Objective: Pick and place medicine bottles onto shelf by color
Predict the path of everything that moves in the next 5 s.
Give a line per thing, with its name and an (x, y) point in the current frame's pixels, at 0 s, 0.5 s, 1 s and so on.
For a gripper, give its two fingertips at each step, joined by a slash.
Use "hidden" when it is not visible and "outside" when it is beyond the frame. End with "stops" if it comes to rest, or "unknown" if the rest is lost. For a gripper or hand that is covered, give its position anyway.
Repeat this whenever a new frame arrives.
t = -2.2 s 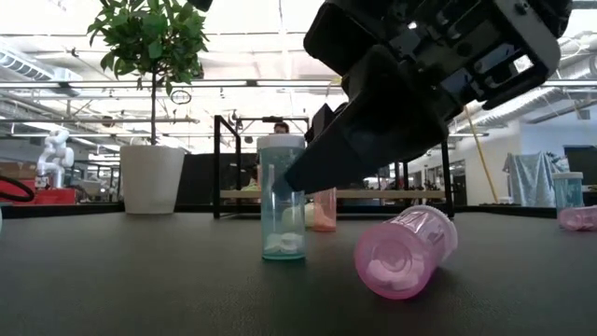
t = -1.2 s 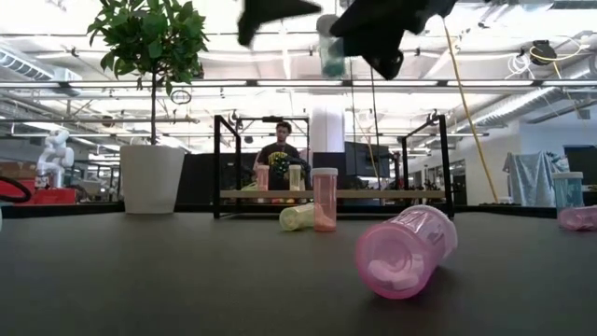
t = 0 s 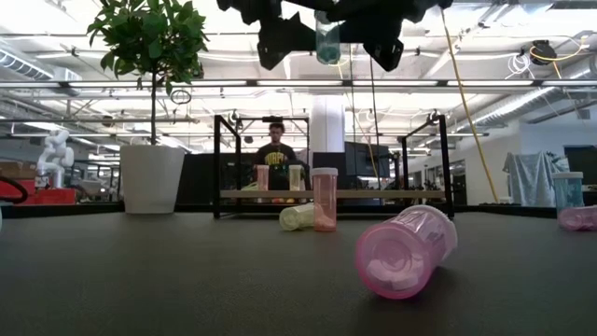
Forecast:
blue medicine bottle: (327, 35) (328, 42) (329, 42) (329, 45) (326, 41) (313, 43) (327, 73) (331, 155) hidden hidden hidden
left gripper: (324, 39)/(317, 32) (326, 28)/(312, 17) (329, 25)/(311, 16) (320, 39)/(333, 12) (315, 35)/(331, 14) (307, 36)/(322, 21) (323, 67)/(336, 61) (328, 146)/(339, 143) (323, 162)/(333, 159) (319, 172)/(330, 169) (319, 172)/(330, 169)
right gripper: (326, 17)/(327, 36) (327, 26)/(327, 45) (327, 26)/(328, 45) (326, 26)/(331, 43) (323, 24)/(330, 40) (335, 73)/(343, 89) (362, 60)/(372, 78) (382, 14)/(393, 35) (379, 20)/(391, 41) stops

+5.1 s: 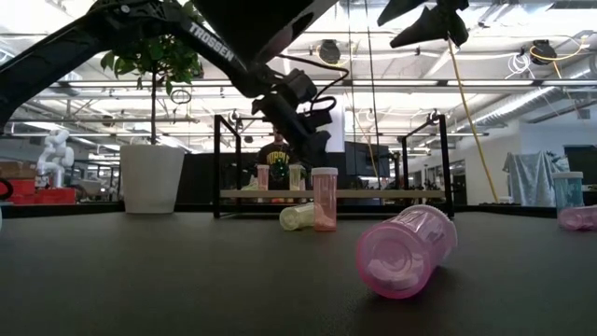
left gripper: (319, 172)/(330, 169) (318, 157)/(335, 154) (312, 86)/(327, 80) (251, 56)/(273, 36) (187, 42)/(204, 19) (188, 42)/(198, 27) (194, 67)/(199, 48) (200, 91)/(200, 69) (209, 107)/(206, 81) (223, 90)/(224, 60) (222, 85)/(220, 56)
right gripper: (378, 24)/(390, 45) (373, 18)/(385, 44) (360, 22)/(369, 48) (341, 49)/(340, 80) (312, 81)/(309, 113) (329, 102)/(336, 127) (378, 117)/(403, 143) (427, 132)/(470, 159) (466, 144)/(523, 172) outside outside

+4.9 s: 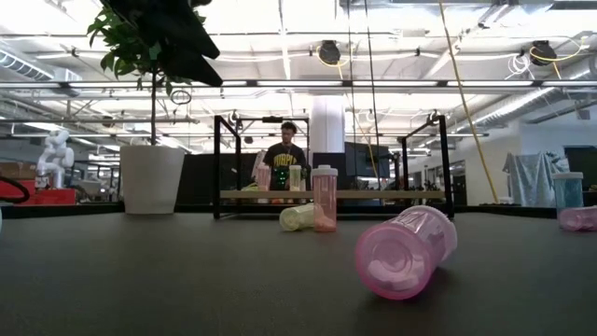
pink medicine bottle: hidden hidden hidden hidden (404, 114) (340, 79) (327, 69) (322, 66) (323, 69) (324, 72) (322, 49)
left gripper: (222, 85)/(219, 56) (220, 85)/(222, 54) (234, 69)/(245, 35) (247, 52)/(261, 15) (287, 46)/(294, 9) (311, 40)/(309, 2) (317, 43)/(325, 16) (322, 47)/(333, 26) (325, 52)/(335, 32) (328, 56)/(338, 39) (320, 37)/(330, 27)
right gripper: outside outside outside (566, 138)/(578, 145) (450, 135)/(453, 141) (324, 92)/(329, 98) (308, 82)/(321, 91) (303, 79)/(319, 90) (304, 82)/(321, 93) (305, 85)/(324, 95) (306, 57)/(320, 70)

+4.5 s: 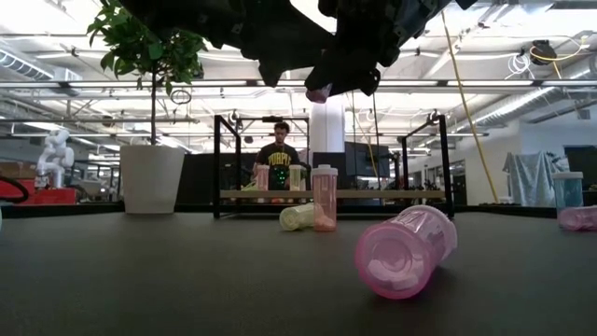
pink medicine bottle: (324, 72) (322, 49) (319, 25) (317, 2) (320, 16) (323, 31) (323, 35) (321, 29) (318, 19) (320, 23) (320, 24)
left gripper: (328, 56)/(338, 39) (320, 37)/(330, 27) (312, 19)/(322, 14) (303, 0)/(314, 2) (309, 17)/(314, 2) (315, 35)/(314, 3) (317, 35)/(319, 2) (316, 25)/(321, 1) (315, 19)/(315, 0) stops
right gripper: (305, 85)/(324, 95) (306, 57)/(320, 70) (308, 30)/(316, 45) (309, 2)/(312, 20) (317, 21)/(320, 38) (324, 39)/(327, 57) (327, 44)/(331, 63) (325, 36)/(329, 56) (321, 24)/(323, 45) (322, 31)/(325, 50) (322, 31)/(325, 51)

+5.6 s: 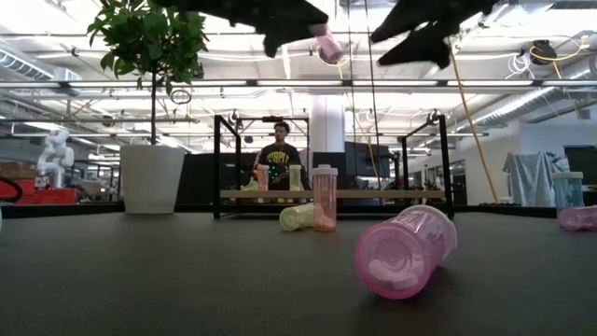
pink medicine bottle: (324, 39) (372, 87) (365, 115) (357, 144) (350, 173) (354, 172) (356, 177) stops
left gripper: (317, 34)/(328, 18) (368, 78)/(382, 74) (361, 107)/(374, 103) (354, 135)/(366, 132) (347, 163)/(358, 161) (352, 161)/(364, 159) outside outside (339, 141)/(354, 133) (290, 94)/(308, 84) (233, 69)/(251, 59)
right gripper: (370, 38)/(378, 63) (410, 16)/(415, 31) (405, 30)/(411, 43) (399, 44)/(407, 56) (393, 58)/(403, 68) (384, 53)/(394, 64) outside outside (379, 52)/(389, 66) (364, 47)/(369, 66) (342, 51)/(347, 74)

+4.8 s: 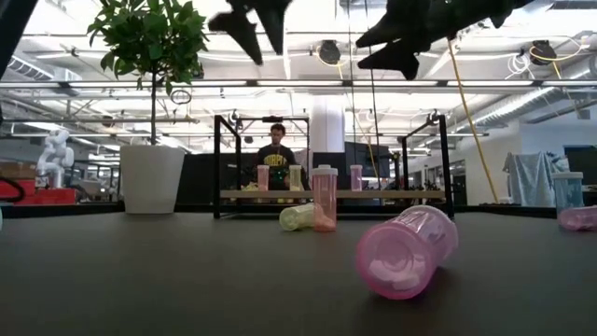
orange medicine bottle: (325, 200) (325, 200) (325, 200) (325, 200) (325, 200) (325, 200) (325, 200) (331, 180) (340, 129) (343, 101) (343, 96)
yellow medicine bottle: (300, 217) (300, 217) (300, 217) (300, 217) (300, 217) (288, 217) (282, 217) stops
left gripper: (260, 65)/(281, 55) (193, 73)/(207, 66) (125, 81)/(132, 76) (205, 95)/(206, 75) (261, 102)/(268, 81) (269, 106)/(279, 82) (268, 108)/(277, 82) (271, 102)/(280, 74) (310, 89)/(323, 65) (335, 83)/(350, 63) (336, 81)/(352, 65)
right gripper: (355, 44)/(357, 65) (322, 62)/(331, 87) (289, 79)/(306, 109) (353, 118)/(362, 136) (371, 173)/(372, 173) (336, 207)/(339, 202) (310, 224)/(315, 218) (318, 203)/(323, 200) (328, 150)/(330, 153) (331, 118)/(331, 126) (332, 112)/(332, 120)

